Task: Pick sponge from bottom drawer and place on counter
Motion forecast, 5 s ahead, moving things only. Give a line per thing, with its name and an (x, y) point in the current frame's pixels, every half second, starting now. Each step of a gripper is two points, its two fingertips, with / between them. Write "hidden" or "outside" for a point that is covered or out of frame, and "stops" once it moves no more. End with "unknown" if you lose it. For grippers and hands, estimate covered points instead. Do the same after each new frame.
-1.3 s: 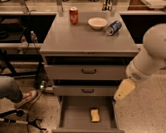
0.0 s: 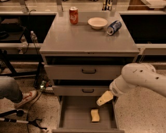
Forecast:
robot gripper with yellow fingers: (98, 104)/(112, 87) (93, 107)/(108, 93) (89, 110)/(103, 99) (88, 110)/(103, 99) (86, 109)/(101, 101) (84, 110)/(99, 102) (83, 111)/(99, 104) (82, 111)/(99, 105) (81, 112)/(98, 106) (82, 114)/(99, 108) (84, 114)/(99, 110)

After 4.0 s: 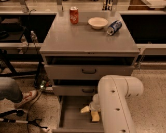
yellow sponge: (95, 115) (95, 115) (95, 115) (95, 116) (95, 117) (95, 118) (96, 116) (97, 115) (98, 115) (100, 113) (108, 107)
robot gripper with yellow fingers: (81, 112)/(98, 106) (82, 114)/(99, 108) (84, 114)/(99, 110) (86, 114)/(98, 110) (88, 114)/(97, 111) (90, 114)/(96, 112) (91, 112)/(96, 109) (92, 110)/(97, 107) (94, 110)/(98, 108) (97, 108)/(100, 105) (104, 103)/(107, 100)

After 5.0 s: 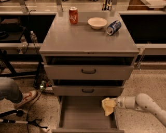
yellow sponge: (108, 107) (110, 104) (113, 101) (118, 96) (122, 92) (124, 85) (123, 74) (120, 63) (116, 55) (113, 48) (109, 42)
robot gripper with yellow fingers: (104, 103)/(107, 100) (106, 101)/(110, 97) (111, 98)/(114, 94) (117, 94)/(121, 90) (121, 90)/(125, 85) (122, 83)/(127, 78) (121, 72)/(126, 67) (118, 62)/(123, 55) (113, 55)/(119, 47) (110, 49)/(116, 41) (106, 42)/(112, 34)

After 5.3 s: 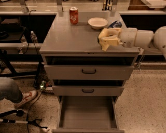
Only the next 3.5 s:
yellow sponge: (104, 39) (99, 41) (94, 41) (92, 39) (92, 40) (94, 41) (95, 43) (95, 43)
robot gripper with yellow fingers: (101, 40)/(106, 31) (94, 42)/(98, 34) (88, 42)/(92, 35) (87, 40)/(90, 34) (87, 40)/(90, 31) (88, 41)/(92, 28) (90, 41)/(98, 23) (93, 38)/(101, 18)

